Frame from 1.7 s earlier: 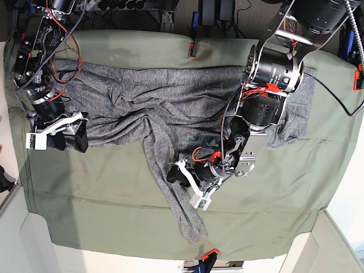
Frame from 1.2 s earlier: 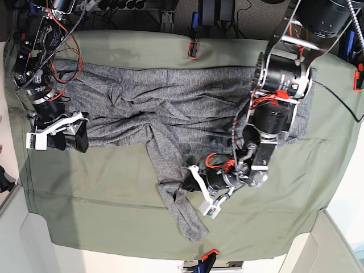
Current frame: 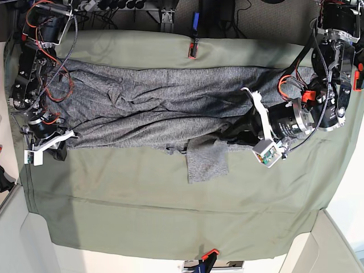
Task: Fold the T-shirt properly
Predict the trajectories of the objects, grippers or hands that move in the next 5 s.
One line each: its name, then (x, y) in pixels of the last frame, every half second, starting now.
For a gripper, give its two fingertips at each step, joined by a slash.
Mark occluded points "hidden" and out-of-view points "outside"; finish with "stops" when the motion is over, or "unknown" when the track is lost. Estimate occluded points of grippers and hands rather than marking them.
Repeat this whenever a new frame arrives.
grey long-sleeve T-shirt: (173, 110) (173, 110) (173, 110) (173, 110) (174, 109) (175, 108) (175, 108) (175, 108) (175, 108) (180, 108) (185, 108)
robot's left gripper: (223, 137)/(222, 136) (231, 125)/(219, 109) (250, 179)/(235, 174) (223, 168)/(214, 165) (237, 181)/(236, 181) (289, 136)/(288, 135) (303, 129)/(288, 126) (317, 109)/(305, 111) (299, 103)/(291, 107) (274, 108)/(269, 109) (295, 116)/(293, 116)
robot's right gripper: (62, 162)/(62, 162) (72, 133)/(72, 133) (72, 129)/(72, 129) (73, 129)/(72, 129) (73, 129)/(72, 129) (72, 129)/(72, 129) (72, 130)/(72, 130) (73, 130)/(72, 130) (73, 131)/(73, 131) (73, 131)/(73, 131) (75, 134)/(75, 134)

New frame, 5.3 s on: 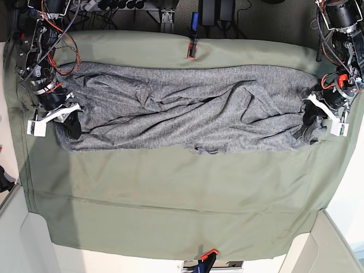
grey long-sleeve T-shirt: (188, 109) (174, 110) (167, 109) (165, 108) (163, 108) (160, 108) (157, 109) (148, 109) (156, 109) (176, 109) (175, 108)
robot's left gripper: (305, 123)/(304, 122) (267, 144)/(265, 143) (202, 118)/(193, 107) (175, 110)/(164, 94) (195, 128)/(183, 113) (221, 130)/(208, 119) (263, 149)/(250, 142) (267, 148)/(254, 141) (267, 148)/(254, 140) (267, 148)/(254, 141) (263, 145)/(251, 137)
robot's right gripper: (74, 140)/(74, 140) (74, 141)/(74, 141) (74, 141)/(74, 141) (72, 144)/(57, 140) (74, 129)/(59, 125) (100, 123)/(84, 122) (70, 132)/(69, 132) (39, 141)/(38, 140) (126, 144)/(125, 144) (214, 133)/(214, 134) (234, 128)/(219, 136)

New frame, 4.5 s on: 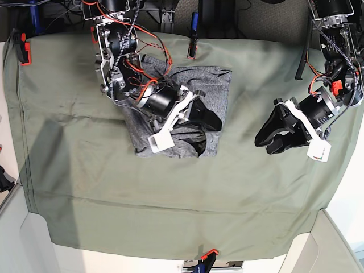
grey long-sleeve T-shirt: (176, 109) (175, 108) (176, 109) (175, 109) (175, 108) (176, 108) (177, 107) (178, 107) (199, 119) (205, 123) (209, 124)
robot's left gripper: (267, 148)/(254, 141) (263, 145)/(251, 137) (219, 121)/(208, 108) (278, 128)/(265, 120) (289, 124)/(277, 117) (219, 90)/(218, 89) (216, 66)/(215, 65) (223, 86)/(222, 85) (248, 139)/(247, 138) (243, 173)/(242, 173) (276, 167)/(276, 166)
robot's right gripper: (214, 133)/(214, 134) (234, 128)/(219, 136) (236, 151)/(221, 159) (249, 117)/(235, 131) (257, 115)/(244, 131) (142, 200)/(142, 200) (128, 176)/(128, 176) (148, 171)/(147, 171) (133, 168)/(133, 168) (141, 169)/(140, 169) (158, 140)/(158, 140)

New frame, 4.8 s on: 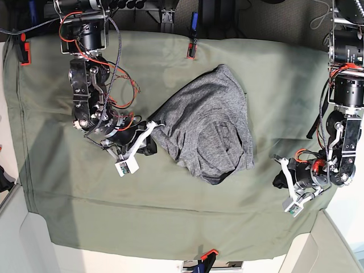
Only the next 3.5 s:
grey long-sleeve T-shirt: (207, 125) (212, 123) (228, 119) (231, 118) stops
robot's left gripper: (271, 180)/(271, 180) (281, 148)/(280, 147) (293, 126)/(292, 126) (284, 134)/(283, 134) (310, 110)/(309, 109) (296, 27)/(295, 26) outside outside
robot's right gripper: (153, 155)/(153, 155) (169, 129)/(169, 130) (193, 109)/(193, 109) (186, 122)/(186, 122) (131, 122)/(131, 122) (114, 36)/(114, 36) outside outside

